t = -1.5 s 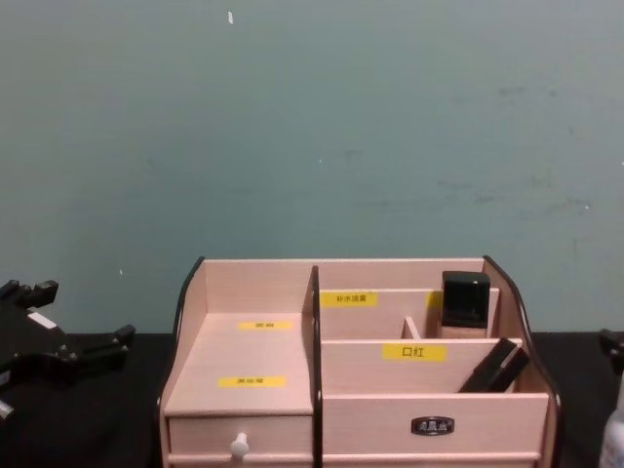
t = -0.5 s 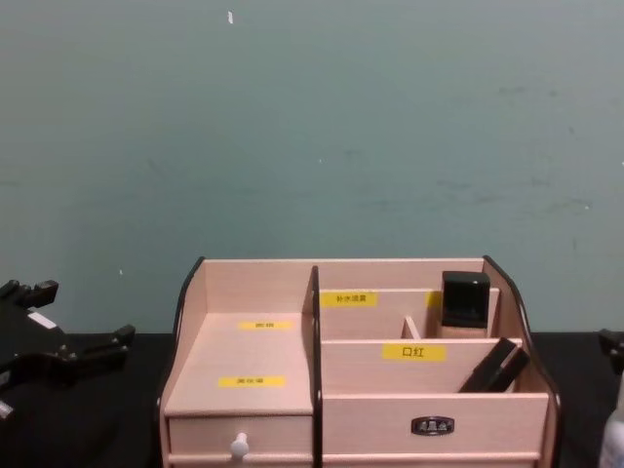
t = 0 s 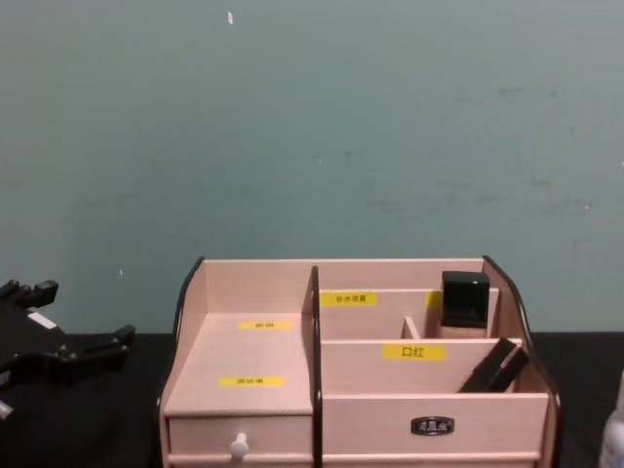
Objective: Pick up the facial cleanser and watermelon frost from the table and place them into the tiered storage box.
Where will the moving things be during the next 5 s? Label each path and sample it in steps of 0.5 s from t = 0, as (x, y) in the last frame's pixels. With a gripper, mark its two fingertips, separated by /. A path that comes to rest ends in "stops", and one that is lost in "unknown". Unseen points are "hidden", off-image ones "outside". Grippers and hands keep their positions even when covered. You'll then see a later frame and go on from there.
robot's right gripper: outside outside outside outside outside outside (606, 458)/outside (582, 462)/outside (572, 466)/outside (574, 465)/outside (586, 456)/outside

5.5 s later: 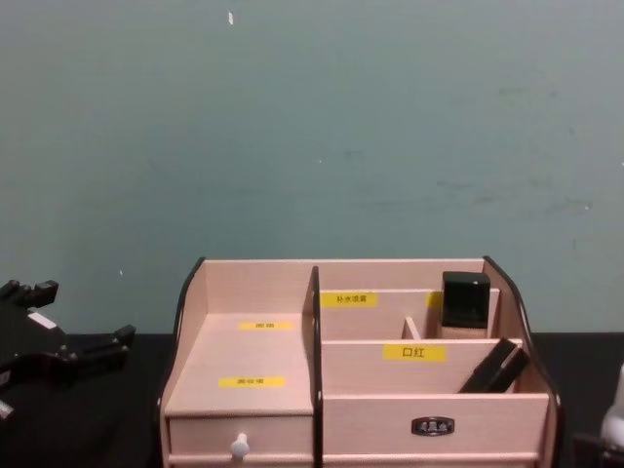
white spray bottle: (621, 445) (583, 343) (491, 243) (418, 228) (388, 234) (385, 244) (383, 260) (383, 281) (383, 293) (382, 301) (382, 301)
robot's right gripper: (584, 449)/outside (533, 314)/(574, 291) (440, 211)/(480, 194) (372, 198)/(410, 184) (349, 211)/(385, 195) (346, 220)/(381, 204) (343, 237)/(378, 222) (344, 263)/(378, 248) (346, 265)/(379, 251) (336, 255)/(392, 230) (348, 195)/(408, 169)

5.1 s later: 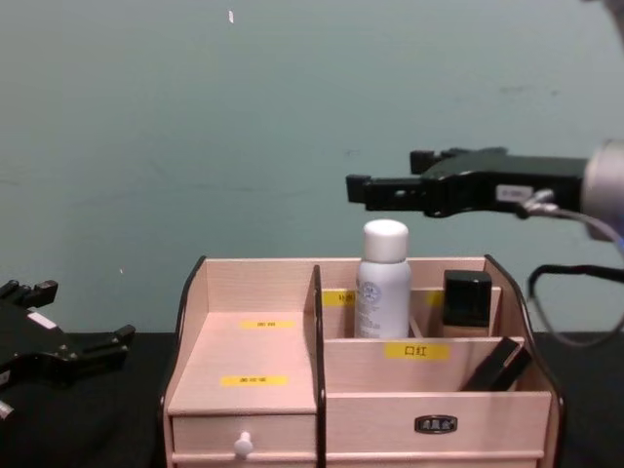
robot's right gripper: (357, 188)/(418, 161) (439, 226)/(505, 196) (479, 396)/(548, 348) outside/(559, 423) outside outside outside outside outside outside outside

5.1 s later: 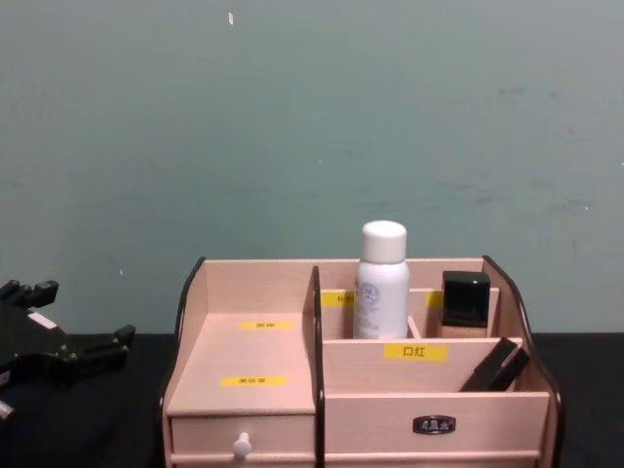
clear jar with blue lid: hidden hidden hidden hidden hidden (332, 376) (295, 346) (265, 324) (261, 326) (257, 331) (256, 336)
robot's right gripper: outside outside outside outside (390, 448)/(441, 413) (292, 335)/(345, 305) (242, 301)/(294, 275) (242, 309)/(292, 284) (237, 310)/(285, 286) (232, 318)/(280, 295) (230, 324)/(285, 297)

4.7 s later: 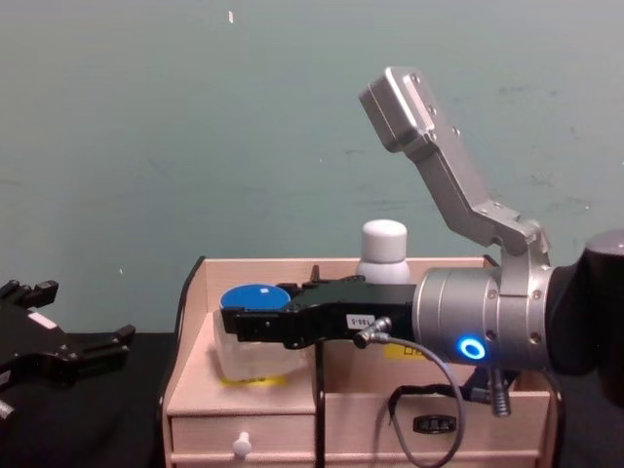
robot's right gripper: (232, 321)/(280, 297) (228, 317)/(292, 285) (241, 272)/(308, 239) (316, 238)/(388, 206) (482, 166)/(564, 140) (591, 201)/outside (591, 268)/outside (587, 288)/outside stops

